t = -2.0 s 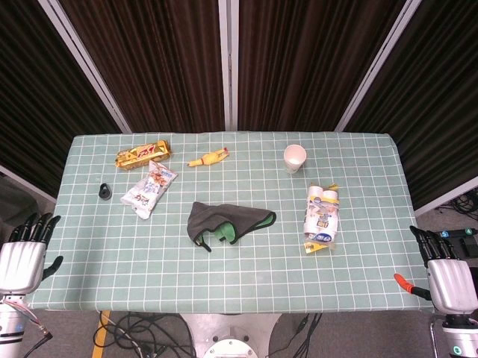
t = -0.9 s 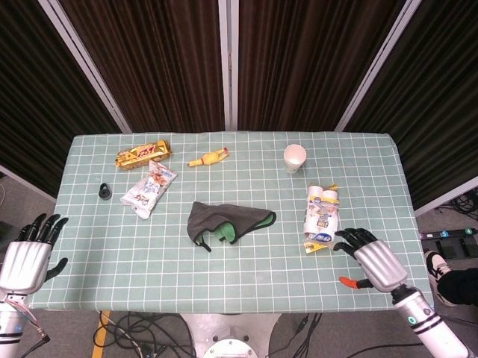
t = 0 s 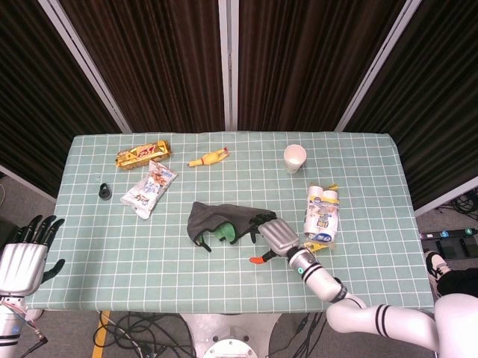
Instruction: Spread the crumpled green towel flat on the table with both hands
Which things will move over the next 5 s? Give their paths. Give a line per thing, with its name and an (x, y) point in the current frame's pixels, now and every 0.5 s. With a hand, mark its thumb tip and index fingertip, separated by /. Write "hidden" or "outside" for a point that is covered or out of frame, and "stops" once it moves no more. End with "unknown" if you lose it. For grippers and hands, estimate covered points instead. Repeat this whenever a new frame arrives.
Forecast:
green and grey towel: (226, 222) (226, 222) (227, 221) (228, 221) (226, 221) (227, 220) (227, 218) (225, 216) (223, 212) stops
left robot hand: (63, 261)/(63, 220) (62, 260)/(62, 219) (61, 261)/(60, 220) (62, 262)/(61, 220) (73, 255)/(74, 214) (104, 243)/(107, 202) (143, 232)/(145, 195) (171, 227)/(169, 195) (187, 229)/(183, 200) (192, 235)/(186, 206) (189, 236)/(187, 208)
right robot hand: (251, 260)/(254, 241) (229, 248)/(236, 230) (226, 241)/(231, 222) (232, 232)/(234, 218) (244, 228)/(244, 216) (243, 219)/(242, 207) (228, 207)/(226, 196) (210, 200)/(209, 188) (201, 196)/(200, 186) (197, 197)/(197, 186) (202, 198)/(202, 186)

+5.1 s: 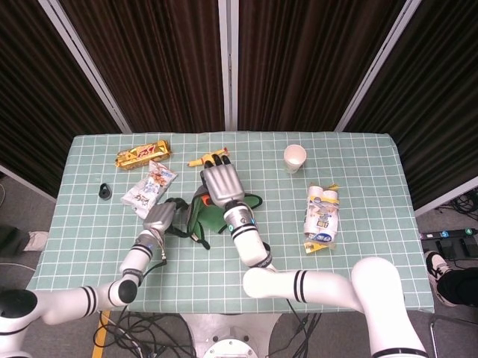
green and grey towel: (220, 210) (215, 208) (209, 207) (205, 209) (209, 204) (208, 207) (211, 206) (215, 207) (214, 211) (210, 225) (211, 252)
left robot hand: (187, 236)/(187, 208) (184, 230)/(184, 215) (178, 225)/(176, 211) (172, 227)/(172, 213) (180, 227)/(184, 194) (181, 234)/(184, 205) (176, 227)/(178, 213) (161, 219)/(164, 209) (155, 222)/(161, 213) (155, 240)/(163, 229) (155, 263)/(163, 254)
right robot hand: (204, 198)/(204, 186) (211, 196)/(213, 185) (220, 196)/(223, 186) (226, 198)/(228, 188) (223, 195)/(226, 185) (217, 196)/(220, 186) (219, 196)/(223, 186) (233, 197)/(236, 187) (249, 201)/(251, 192) (261, 220)/(261, 211) (264, 254)/(264, 245)

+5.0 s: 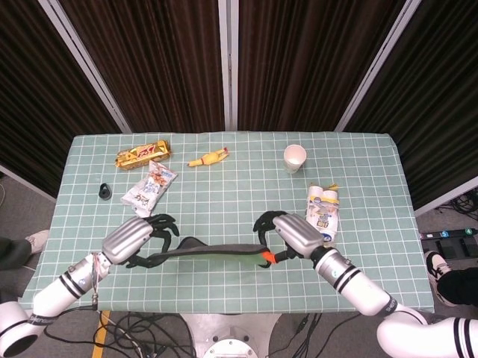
green and grey towel: (211, 252) (211, 292) (208, 295) (206, 277) (202, 266) (196, 258) (194, 255) (194, 252) stops
left robot hand: (155, 263)/(163, 254) (155, 298)/(166, 287) (154, 286)/(164, 277) (155, 253)/(162, 245) (153, 236)/(160, 229) (151, 226)/(156, 220) (151, 224)/(156, 211) (157, 220)/(159, 198) (156, 217)/(155, 190) (129, 220)/(132, 186) (94, 227)/(91, 190)
right robot hand: (264, 254)/(264, 245) (260, 286)/(261, 277) (265, 281)/(265, 272) (253, 253)/(255, 246) (244, 236)/(246, 229) (236, 226)/(238, 220) (231, 225)/(232, 217) (227, 227)/(225, 204) (229, 226)/(222, 185) (264, 219)/(260, 179) (337, 222)/(339, 182)

